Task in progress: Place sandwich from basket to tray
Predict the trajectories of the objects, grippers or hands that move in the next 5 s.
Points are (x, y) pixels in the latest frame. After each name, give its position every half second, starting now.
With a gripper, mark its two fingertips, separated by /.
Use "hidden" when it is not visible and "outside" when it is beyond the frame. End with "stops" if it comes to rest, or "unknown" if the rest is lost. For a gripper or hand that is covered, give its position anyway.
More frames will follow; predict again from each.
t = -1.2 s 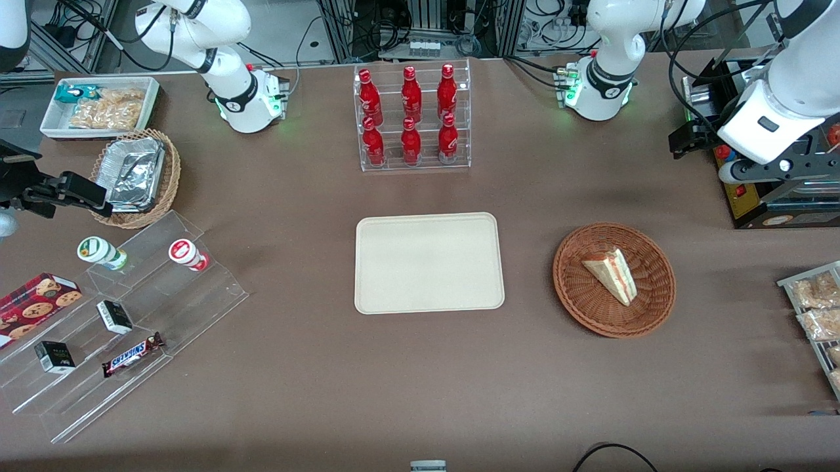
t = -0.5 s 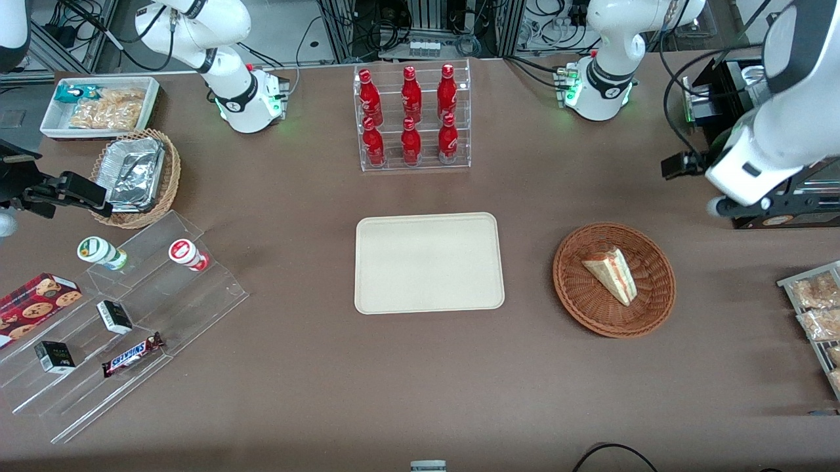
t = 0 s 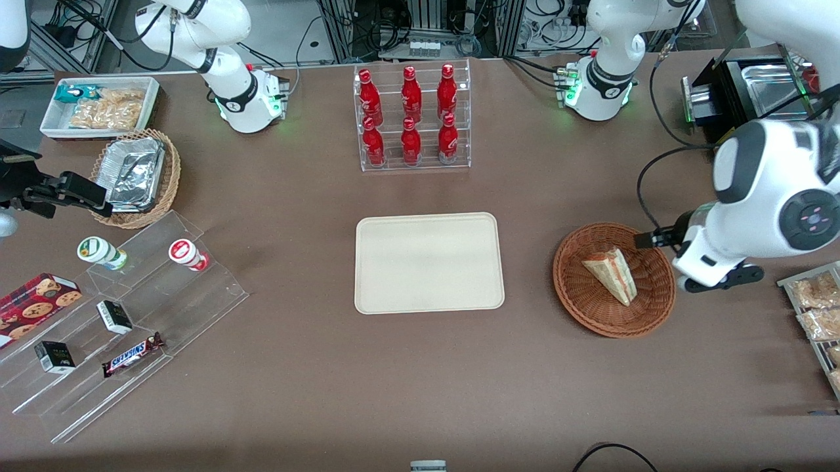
triangular sandwich: (612, 275) (612, 275) (612, 275) (612, 275) (612, 276) (596, 274) (578, 271) (517, 273) (449, 277) (437, 276) (430, 275)
gripper: (641, 240)/(684, 231) (613, 263)/(647, 244) (596, 272)/(624, 250) (593, 273)/(619, 252) (599, 269)/(613, 257) (605, 267)/(610, 264) (586, 253)/(591, 251) (496, 237)/(502, 236) (448, 253)/(454, 253) (435, 253)/(440, 253) (428, 254)/(433, 254)

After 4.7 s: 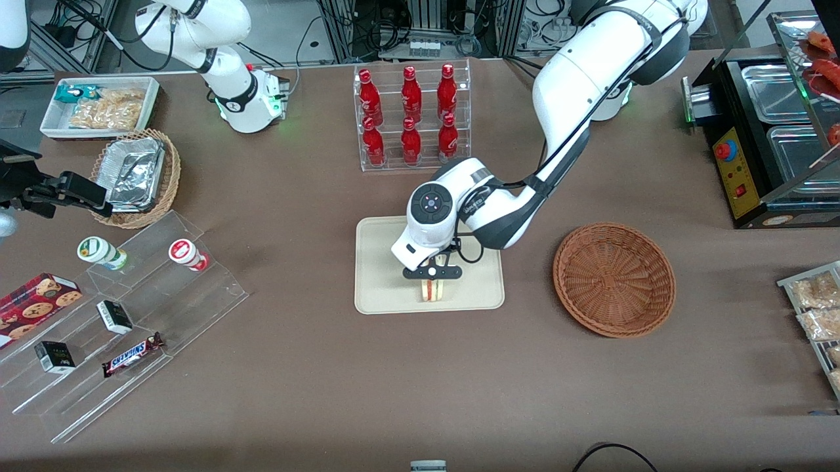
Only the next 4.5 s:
gripper: (430, 254)/(435, 254) (427, 254)/(433, 254) (414, 258)/(442, 256) (414, 268)/(451, 265) (487, 264)/(531, 255) (602, 232)/(654, 228) (660, 173)/(717, 167) (670, 145)/(728, 139) (682, 152)/(741, 150) (680, 154)/(738, 152)

